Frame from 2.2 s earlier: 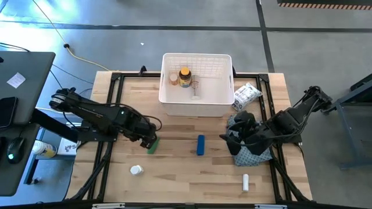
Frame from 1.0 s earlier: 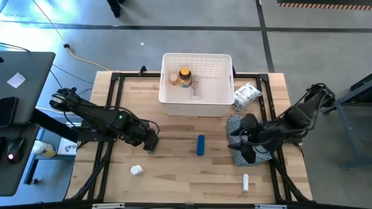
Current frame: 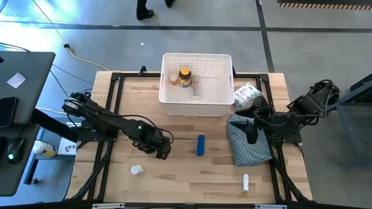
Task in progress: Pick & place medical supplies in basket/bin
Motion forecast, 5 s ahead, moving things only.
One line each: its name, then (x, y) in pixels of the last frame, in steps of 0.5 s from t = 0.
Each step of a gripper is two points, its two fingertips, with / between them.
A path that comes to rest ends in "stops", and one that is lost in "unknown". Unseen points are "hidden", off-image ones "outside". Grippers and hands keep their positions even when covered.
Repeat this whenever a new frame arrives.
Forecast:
robot's left gripper: (151, 152)/(161, 157) (151, 152)/(161, 158) (151, 151)/(160, 157) (150, 147)/(159, 154) (150, 140)/(159, 147) (149, 140)/(158, 147) (149, 143)/(156, 149) (150, 145)/(155, 149) (152, 146)/(158, 150) (152, 149)/(159, 152) (152, 150)/(159, 154)
robot's right gripper: (231, 123)/(235, 114) (228, 116)/(233, 109) (223, 123)/(228, 115) (224, 132)/(227, 122) (223, 132)/(226, 122) (220, 124)/(224, 115) (219, 116)/(224, 107) (220, 110)/(225, 102) (221, 122)/(224, 113) (227, 118)/(228, 108) (239, 108)/(239, 98)

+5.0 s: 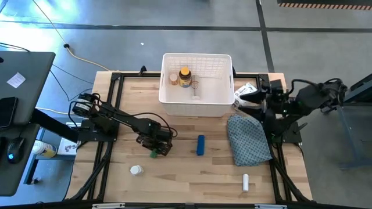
green rectangular case: (156, 149) (156, 149) (156, 149) (156, 149) (158, 150) (162, 151) (167, 152) (196, 138) (199, 83) (195, 84) (189, 88)
robot's left gripper: (152, 150)/(159, 154) (151, 149)/(161, 154) (153, 148)/(160, 152) (154, 148)/(161, 152) (155, 149)/(162, 152) (156, 148)/(160, 150) (167, 153)/(170, 155) (197, 138)/(198, 141) (200, 84)/(202, 86) (194, 84)/(197, 84) (187, 87)/(190, 87)
robot's right gripper: (239, 108)/(239, 98) (239, 100)/(241, 91) (234, 101)/(238, 93) (235, 104)/(238, 95) (237, 105)/(240, 96) (238, 101)/(241, 92) (239, 97)/(243, 89) (240, 96)/(243, 90) (238, 95)/(241, 89) (241, 89)/(247, 80) (242, 85)/(249, 77)

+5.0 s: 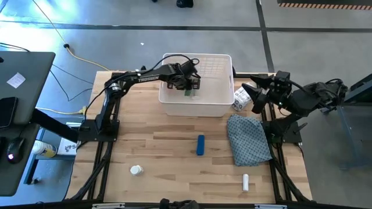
robot's left gripper: (187, 87)/(190, 87) (185, 92)/(188, 93) (183, 89)/(187, 90) (183, 89)/(186, 90) (182, 88)/(186, 89) (184, 90)/(188, 90) (188, 86)/(196, 87) (187, 82)/(195, 84) (189, 78)/(196, 82) (188, 73)/(194, 78) (180, 68)/(184, 75)
robot's right gripper: (242, 85)/(249, 77) (236, 88)/(243, 81) (231, 95)/(236, 87) (229, 99)/(234, 91) (230, 96)/(235, 89) (231, 93)/(236, 87) (229, 96)/(235, 88) (228, 104)/(232, 94) (233, 100)/(237, 91) (233, 98)/(238, 90) (211, 112)/(217, 104)

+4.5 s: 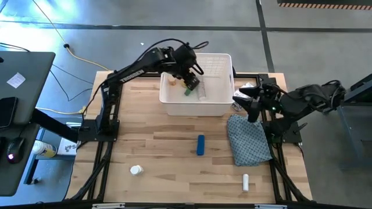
blue rectangular case: (201, 145) (201, 145) hidden hidden (201, 145) (201, 145) (200, 145) (199, 146) (200, 131) (205, 95) (205, 77)
robot's left gripper: (188, 73)/(194, 78) (180, 68)/(184, 75) (158, 75)/(160, 84) (137, 81)/(139, 90) (136, 82)/(138, 92) (133, 82)/(135, 91) (133, 83)/(135, 92) (133, 83)/(135, 92) (133, 84)/(135, 92) (143, 79)/(146, 88) (157, 72)/(163, 80)
robot's right gripper: (233, 98)/(238, 90) (211, 112)/(217, 104) (191, 132)/(197, 126) (187, 150)/(196, 148) (195, 146)/(205, 144) (197, 148)/(207, 147) (195, 148)/(204, 146) (197, 147)/(202, 146) (186, 145)/(191, 144) (195, 86)/(198, 86) (202, 77)/(205, 77)

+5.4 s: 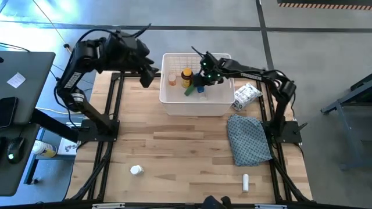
translucent tube: (201, 88) (202, 88) (203, 88) (203, 88) (203, 88) (204, 88) (205, 88) (208, 88) stops
robot's left gripper: (154, 63)/(159, 70) (147, 54)/(151, 61) (145, 53)/(148, 59) (146, 53)/(149, 59) (146, 52)/(150, 58) (148, 50)/(151, 56) (148, 51)/(152, 57) stops
robot's right gripper: (197, 84)/(201, 84) (195, 87)/(198, 87) (195, 85)/(199, 85) (193, 85)/(199, 85) (195, 84)/(201, 84) (190, 81)/(195, 81) (192, 88)/(195, 88) (195, 87)/(197, 87) (190, 90)/(193, 90) (193, 94)/(195, 94) (194, 92)/(196, 92)

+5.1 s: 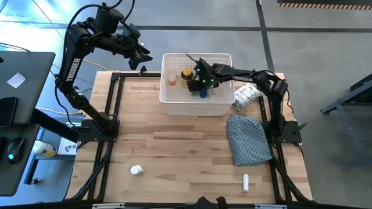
robot's left gripper: (150, 53)/(152, 59) (151, 54)/(153, 60) (151, 54)/(153, 61) (150, 55)/(152, 61) (149, 55)/(152, 61) (148, 54)/(151, 59) (149, 64)/(153, 69) (152, 68)/(155, 74) (152, 68)/(156, 74) (159, 63)/(162, 68) (163, 58)/(165, 64)
robot's right gripper: (195, 89)/(197, 88) (210, 83)/(212, 83) (202, 83)/(204, 83) (186, 83)/(188, 82) (222, 90)/(224, 90) (252, 81)/(252, 81) (237, 93)/(237, 93) (227, 93)/(227, 93) (226, 90)/(226, 90) (236, 90)/(236, 90) (246, 105)/(246, 105)

